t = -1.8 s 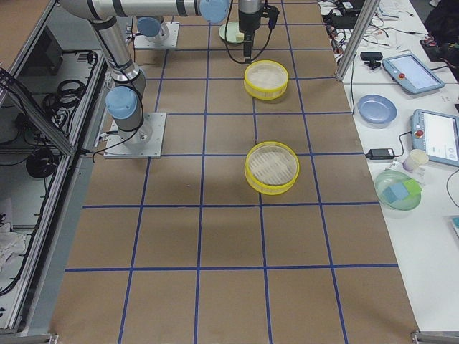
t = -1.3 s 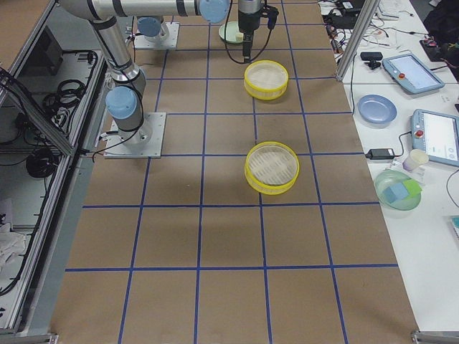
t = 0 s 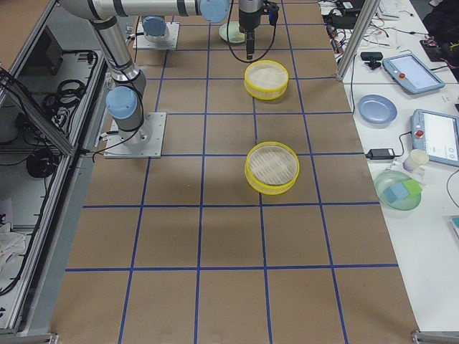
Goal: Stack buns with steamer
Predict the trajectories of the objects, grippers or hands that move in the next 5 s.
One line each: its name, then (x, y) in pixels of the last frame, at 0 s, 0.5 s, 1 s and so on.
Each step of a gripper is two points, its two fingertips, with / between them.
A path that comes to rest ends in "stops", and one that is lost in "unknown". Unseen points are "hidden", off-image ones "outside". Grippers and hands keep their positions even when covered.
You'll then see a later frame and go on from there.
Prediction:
white bun: (239, 35) (239, 35) (239, 35) (239, 35) hidden hidden hidden (274, 57) (270, 64) (268, 70) (268, 70)
robot's left gripper: (242, 9)/(245, 16) (244, 18)/(243, 25) (245, 25)/(241, 32) (246, 29)/(243, 35) (244, 33)/(243, 34) (257, 27)/(257, 27) (278, 31)/(278, 31) (278, 52)/(278, 52) (272, 60)/(277, 60) (269, 43)/(278, 46) (264, 10)/(269, 18)
robot's right gripper: (249, 44)/(250, 59) (249, 45)/(250, 60) (249, 45)/(250, 60) (249, 44)/(251, 60) (250, 47)/(253, 63) (262, 81)/(267, 98) (283, 144)/(289, 163) (285, 171)/(291, 190) (281, 177)/(287, 196) (276, 180)/(281, 197) (276, 185)/(279, 194)

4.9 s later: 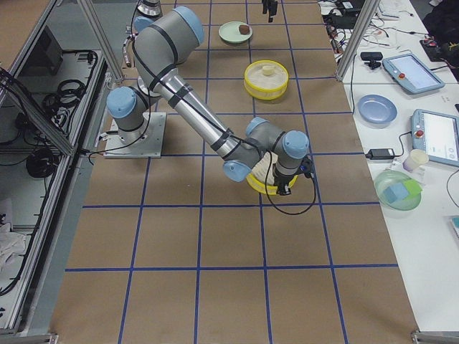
yellow steamer tray: (272, 168) (272, 167) (276, 146) (282, 111) (278, 89) (274, 67) (271, 69) stops
robot's left gripper: (265, 14)/(270, 22) (254, 6)/(256, 14) (247, 18)/(246, 26) (245, 23)/(244, 31) (246, 26)/(245, 31) (250, 24)/(250, 25) (256, 15)/(256, 16) (261, 7)/(261, 8) (262, 2)/(263, 3) outside outside
robot's right gripper: (276, 185)/(279, 194) (278, 189)/(279, 191) (283, 173)/(283, 175) (286, 132)/(286, 133) (281, 94)/(281, 95) (273, 78)/(273, 79) (269, 82)/(269, 83) (268, 83)/(268, 84) (269, 82)/(269, 83) (268, 82)/(268, 83) (266, 83)/(266, 84)

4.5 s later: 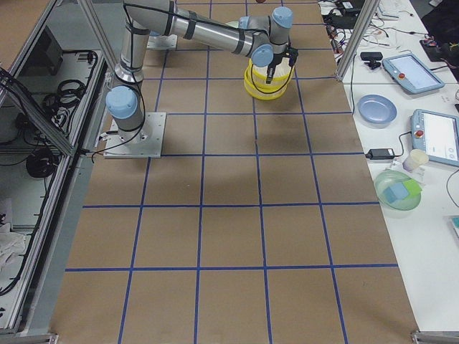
robot's left gripper: outside outside outside outside (272, 12)/(273, 12) (275, 35)/(276, 35) (273, 45)/(278, 45) (270, 44)/(280, 45) (272, 36)/(281, 38) (269, 0)/(273, 8) outside
robot's right gripper: (268, 82)/(268, 83) (266, 83)/(266, 85) (265, 83)/(265, 85) (268, 77)/(268, 86) (269, 66)/(271, 80) (265, 61)/(268, 76) (262, 58)/(265, 73) (260, 55)/(263, 70) stops

